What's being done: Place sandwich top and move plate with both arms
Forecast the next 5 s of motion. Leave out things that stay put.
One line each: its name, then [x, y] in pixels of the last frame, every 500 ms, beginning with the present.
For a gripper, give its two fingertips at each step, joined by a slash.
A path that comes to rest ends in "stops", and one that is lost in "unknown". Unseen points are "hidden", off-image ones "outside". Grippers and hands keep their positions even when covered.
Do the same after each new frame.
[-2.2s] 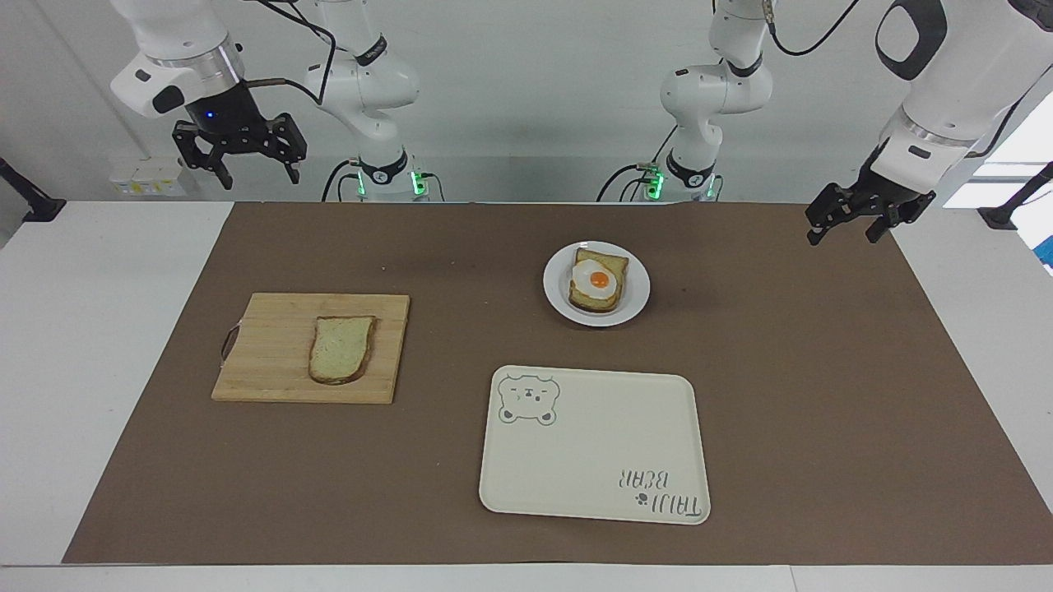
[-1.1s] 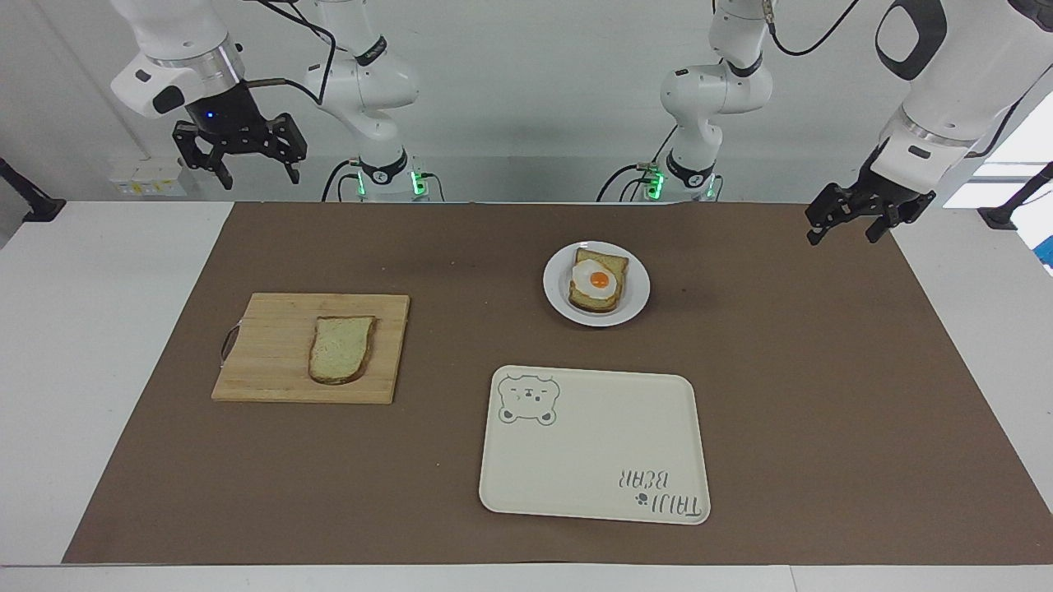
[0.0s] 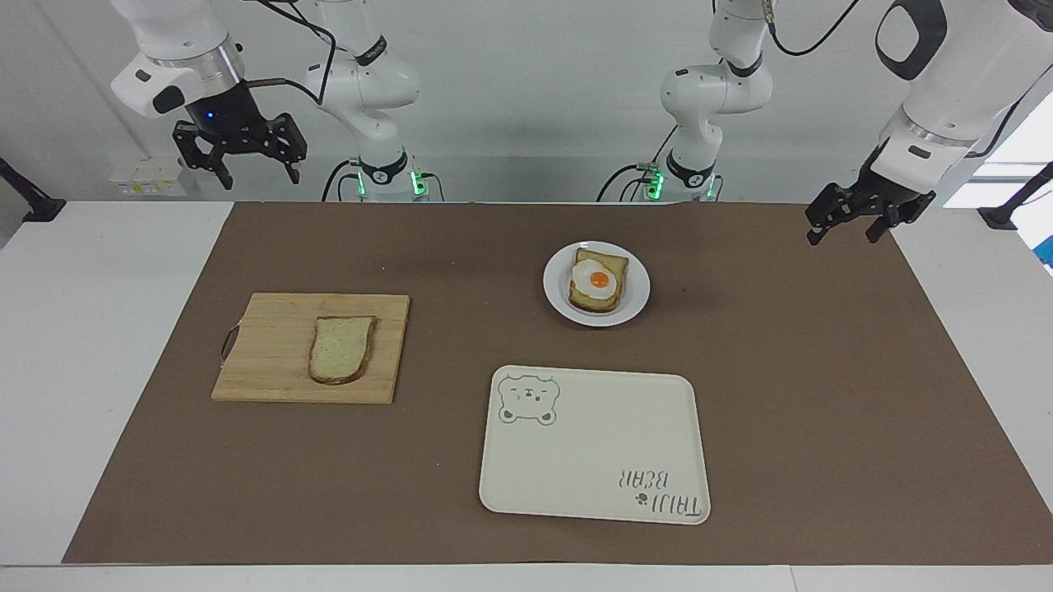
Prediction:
robot's right gripper: [231, 185]/[294, 180] [231, 185]/[294, 180] [231, 185]/[294, 180] [231, 185]/[294, 180] [231, 185]/[294, 180] [231, 185]/[294, 180] [231, 187]/[294, 182] [236, 211]/[298, 206] [250, 277]/[309, 272] [266, 344]/[318, 341] [274, 361]/[320, 357]

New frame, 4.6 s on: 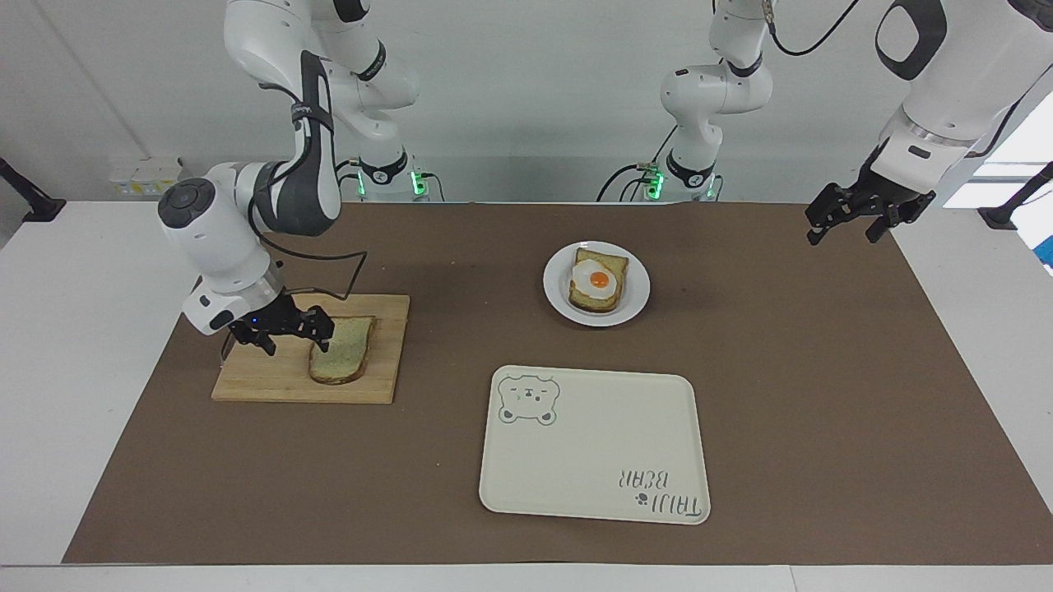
plain bread slice: [342, 349] [342, 349] [342, 349] [342, 349] [344, 349] [351, 342] [369, 319] [456, 293] [532, 278] [574, 275] [606, 278]
robot's left gripper: [816, 239]/[871, 236] [816, 239]/[871, 236] [816, 239]/[871, 236] [816, 239]/[871, 236] [816, 239]/[871, 236] [816, 239]/[871, 236] [816, 239]/[871, 236] [816, 239]/[871, 236] [812, 239]/[867, 236] [810, 237]/[865, 234] [786, 235]/[838, 239]
robot's right gripper: [271, 349]/[321, 346] [279, 361]/[324, 357] [295, 358]/[336, 355] [312, 359]/[329, 358] [317, 359]/[321, 358] [323, 355]/[328, 354] [346, 320]/[351, 318] [444, 303]/[449, 302] [518, 285]/[523, 284] [568, 276]/[573, 274] [585, 288]/[589, 287]

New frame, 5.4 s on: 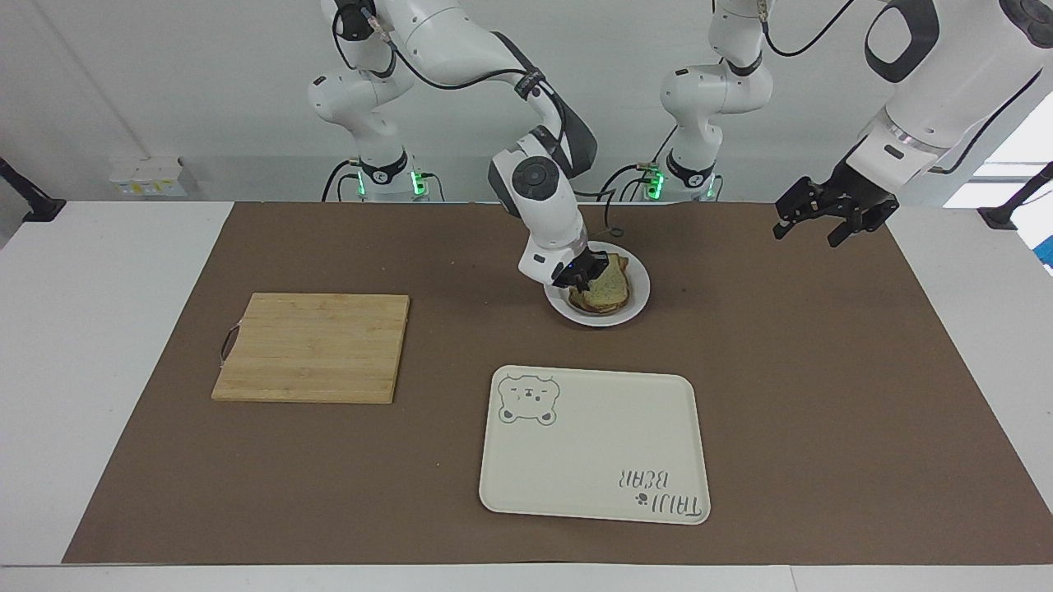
plain bread slice: [604, 281] [594, 284] [591, 285] [591, 285] [591, 285] [591, 285] [591, 284] [591, 278] [601, 284] [618, 296] [628, 330]
white round plate: [596, 283] [596, 283] [596, 283] [596, 283] [596, 283] [596, 283] [596, 283] [596, 281] [605, 286] [621, 299] [632, 332]
toast with fried egg: [597, 281] [597, 281] [597, 281] [597, 281] [597, 281] [597, 281] [597, 281] [597, 278] [607, 284] [621, 296] [630, 329]
robot's left gripper: [776, 236]/[826, 243] [770, 232]/[819, 244] [747, 240]/[790, 259] [706, 256]/[740, 276] [665, 267]/[693, 287] [648, 272]/[669, 288] [628, 283]/[641, 292] [631, 289]/[633, 290] [641, 292]/[642, 293] [657, 301]/[659, 302] [671, 338]/[673, 339]
robot's right gripper: [574, 295]/[578, 294] [564, 298]/[584, 294] [497, 325]/[544, 318] [410, 319]/[463, 316] [321, 264]/[379, 262] [266, 204]/[329, 205] [234, 179]/[298, 183] [233, 173]/[296, 176] stops

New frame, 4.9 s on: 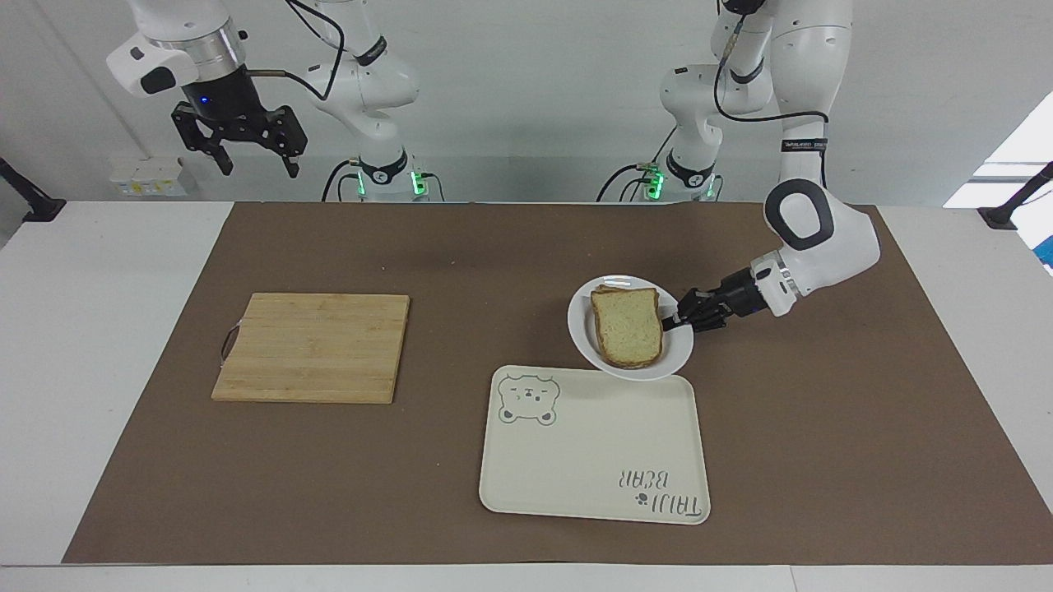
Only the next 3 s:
plain bread slice: [627, 326] [629, 352] [614, 417] [608, 430] stops
white round plate: [630, 327] [633, 354] [618, 415] [612, 429] stops
toast with fried egg: [629, 324] [631, 350] [615, 412] [611, 425] stops
robot's left gripper: [667, 327]/[668, 329] [677, 364]/[679, 365] [663, 406]/[664, 407] [648, 422]/[651, 422] [671, 401]/[695, 405] [745, 352]/[787, 353] [801, 282]/[858, 281]

